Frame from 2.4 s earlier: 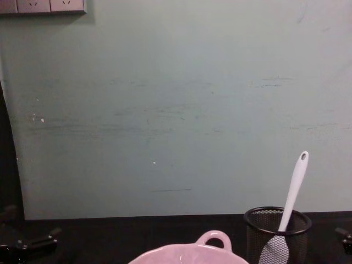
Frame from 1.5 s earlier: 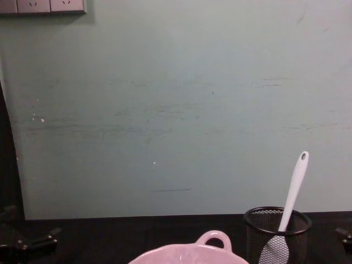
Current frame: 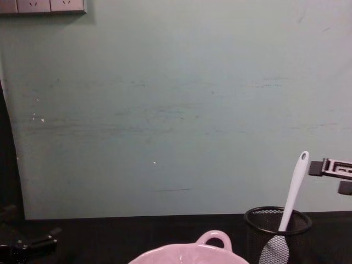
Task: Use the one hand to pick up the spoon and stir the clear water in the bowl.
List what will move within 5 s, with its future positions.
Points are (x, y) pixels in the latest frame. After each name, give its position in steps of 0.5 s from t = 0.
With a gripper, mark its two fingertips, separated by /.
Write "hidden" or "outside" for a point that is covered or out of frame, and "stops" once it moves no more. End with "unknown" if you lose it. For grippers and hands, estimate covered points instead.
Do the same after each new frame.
white spatula: (285, 219) (285, 219) (285, 219) (285, 219) (284, 218) (285, 210) (288, 192) (288, 162) (258, 148) (221, 145) (205, 164)
robot's right gripper: (312, 169)/(341, 186) (291, 165)/(319, 183) (278, 160)/(307, 176) (279, 161)/(305, 175) (286, 164)/(299, 171) (292, 167)/(296, 169) (295, 151)/(299, 153) (291, 108)/(296, 109) (273, 44)/(277, 45) (214, 59)/(218, 60) (203, 115)/(206, 114)

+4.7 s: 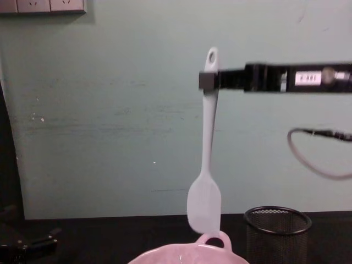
white spatula: (206, 144) (205, 177) (204, 201) (206, 213) (203, 229) (183, 246) (151, 233) (171, 217) (197, 217) (191, 233) (154, 238)
robot's right gripper: (203, 84)/(207, 84) (203, 126)/(206, 125) (200, 144)/(204, 142) (203, 158)/(206, 156) (206, 172)/(209, 169) (176, 190)/(179, 187) (147, 177)/(151, 174) (163, 166)/(167, 164) (187, 168)/(191, 165) (180, 176)/(183, 173) (145, 181)/(149, 179)

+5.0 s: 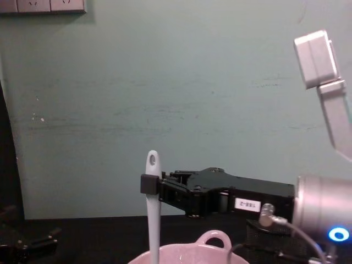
white spatula: (154, 238) (173, 229) (192, 221) (191, 229) (174, 241) (153, 226) (169, 220) (194, 215) (199, 216) (175, 225) (160, 229)
robot's right gripper: (145, 181)/(149, 179) (151, 168)/(155, 165) (179, 163)/(183, 160) (190, 176)/(194, 173) (160, 184)/(164, 182) (141, 169)/(146, 167) (160, 157)/(165, 155) (189, 150)/(194, 149) (197, 164)/(201, 162) (165, 180)/(169, 177) (145, 175)/(150, 173)

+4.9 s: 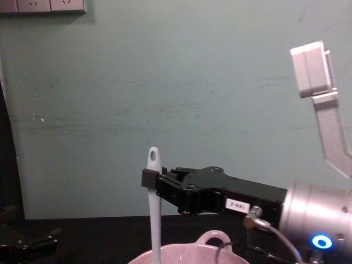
white spatula: (156, 232) (178, 221) (193, 214) (178, 222) (162, 229) (154, 232) (178, 215) (199, 221) (198, 217) (192, 209) (186, 200)
robot's right gripper: (146, 176)/(151, 173) (160, 165)/(165, 162) (192, 164)/(197, 161) (194, 172)/(198, 169) (157, 187)/(161, 184) (139, 178)/(144, 175) (166, 163)/(171, 161) (194, 168)/(198, 166) (161, 183)/(165, 180) (160, 163)/(165, 161) (177, 152)/(182, 150)

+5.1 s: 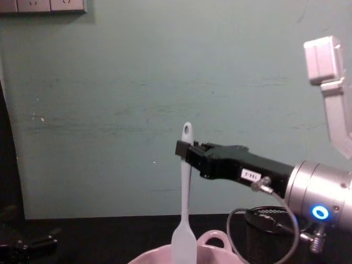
white spatula: (185, 199) (201, 177) (224, 162) (249, 139) (275, 137) (293, 154) (297, 174) (298, 193) (297, 206) (295, 212) (294, 215)
robot's right gripper: (180, 146)/(185, 145) (202, 117)/(207, 117) (229, 100)/(233, 102) (255, 80)/(260, 83) (288, 79)/(293, 82) (309, 103)/(313, 106) (312, 119)/(316, 122) (312, 142)/(317, 145) (310, 155)/(314, 158) (308, 162)/(312, 164) (307, 164)/(312, 166)

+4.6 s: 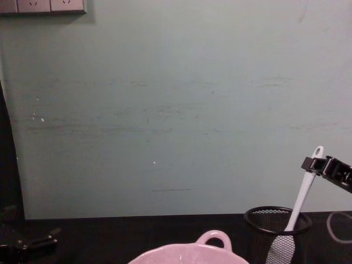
robot's right gripper: (308, 163)/(312, 165) (307, 164)/(312, 166) (299, 159)/(316, 169) (292, 155)/(324, 172) (294, 152)/(325, 170) (313, 143)/(346, 159) (339, 141)/outside outside outside stops

